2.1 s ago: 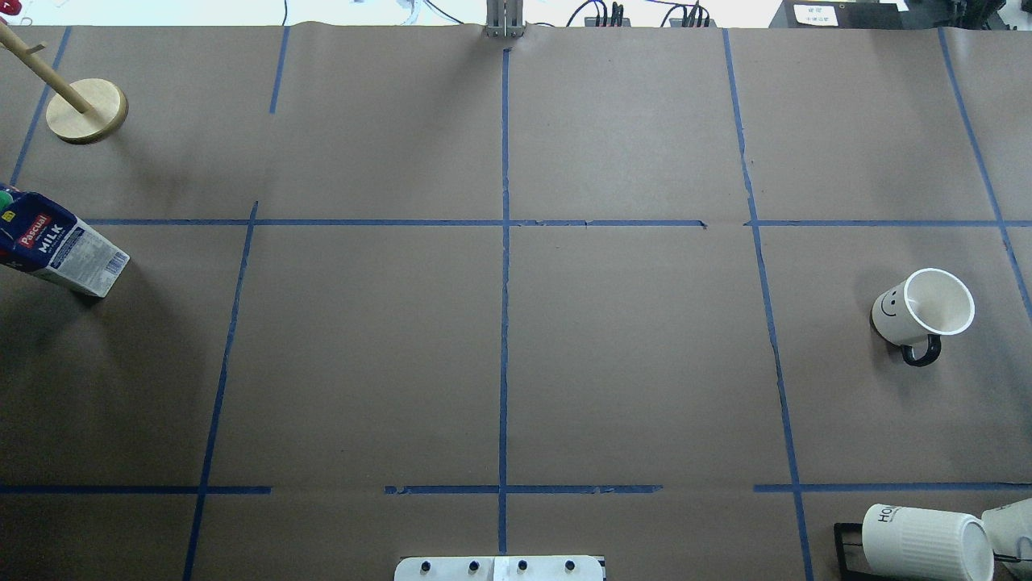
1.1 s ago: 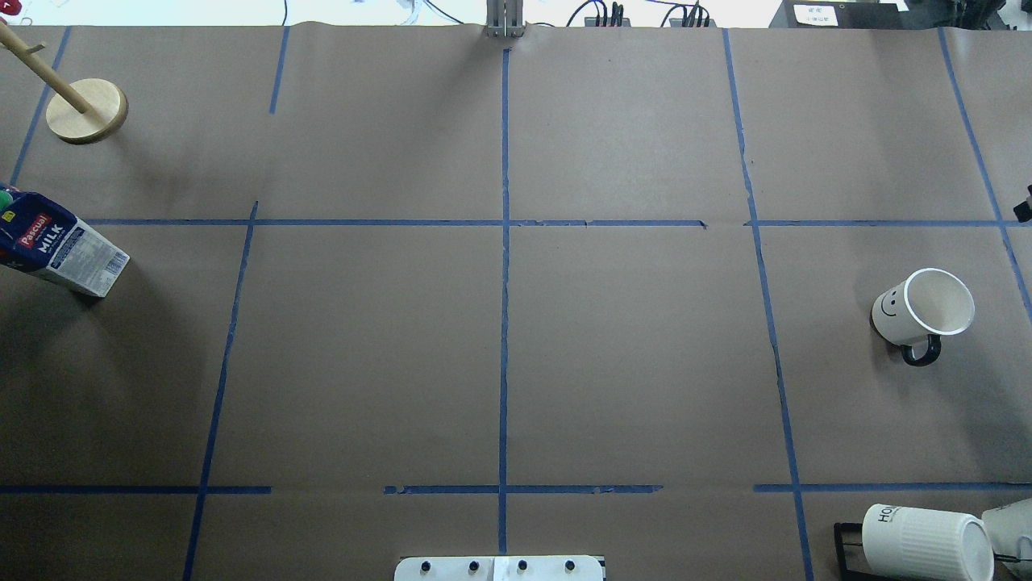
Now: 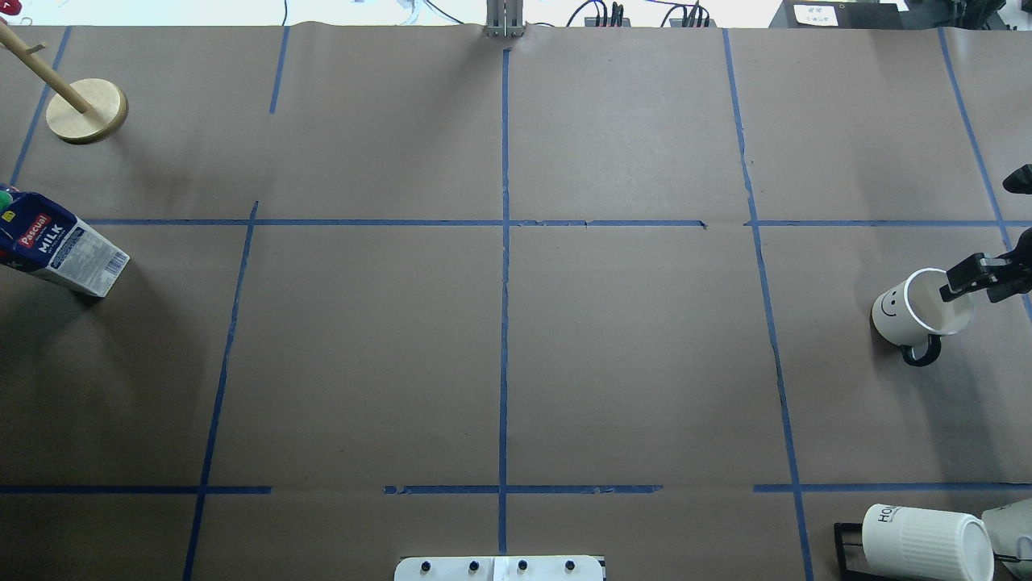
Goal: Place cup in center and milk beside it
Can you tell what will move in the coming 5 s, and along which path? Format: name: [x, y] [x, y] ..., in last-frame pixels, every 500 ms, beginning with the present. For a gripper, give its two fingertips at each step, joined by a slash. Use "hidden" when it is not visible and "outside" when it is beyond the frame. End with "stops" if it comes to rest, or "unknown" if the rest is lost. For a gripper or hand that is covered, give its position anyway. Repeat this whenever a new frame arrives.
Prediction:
white mug with black handle: [922, 310] [895, 302] [713, 247] [599, 239] [511, 248] [507, 261] stops
blue and white milk carton: [58, 244] [58, 244] [58, 244] [58, 244] [58, 244] [58, 244] [58, 244] [58, 244] [58, 244] [58, 244] [107, 225]
robot's left gripper: outside outside outside outside outside outside outside outside/[40, 178] [8, 194]/[61, 210] [12, 216]/[63, 231] [50, 214]/[78, 219]
robot's right gripper: [948, 302]/[985, 303] [934, 289]/[938, 289] [752, 232]/[756, 232] [595, 243]/[600, 244] [542, 249]/[546, 250] [519, 254]/[546, 260] [581, 190]/[640, 208] [694, 180]/[753, 190] [705, 183]/[764, 191] stops

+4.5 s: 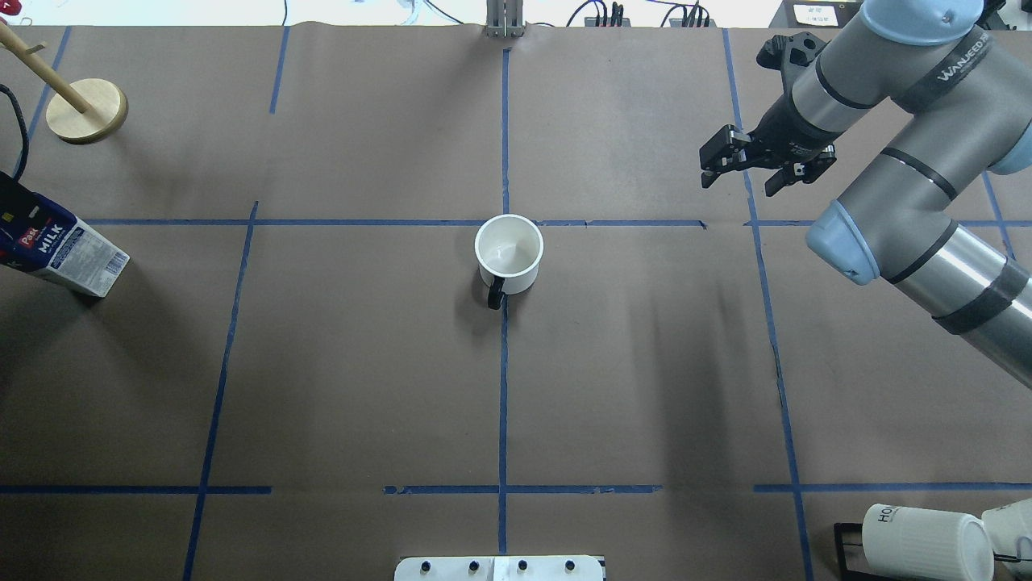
blue and white milk carton: [58, 244] [113, 223] [253, 199] [406, 223] [442, 225] stops
robot's left gripper: [13, 217]/[63, 231] [54, 212]/[80, 217] [247, 181]/[273, 177] [399, 198]/[426, 195] [429, 209]/[457, 207] [415, 195]/[476, 192] [287, 110]/[355, 105] [38, 94]/[97, 107] outside outside outside
robot's right gripper: [705, 184]/[764, 192] [706, 184]/[765, 191] [738, 175]/[797, 182] [763, 167]/[822, 174] [764, 166]/[824, 173] [771, 164]/[830, 171] [873, 127]/[933, 132] [1013, 123]/outside outside outside outside

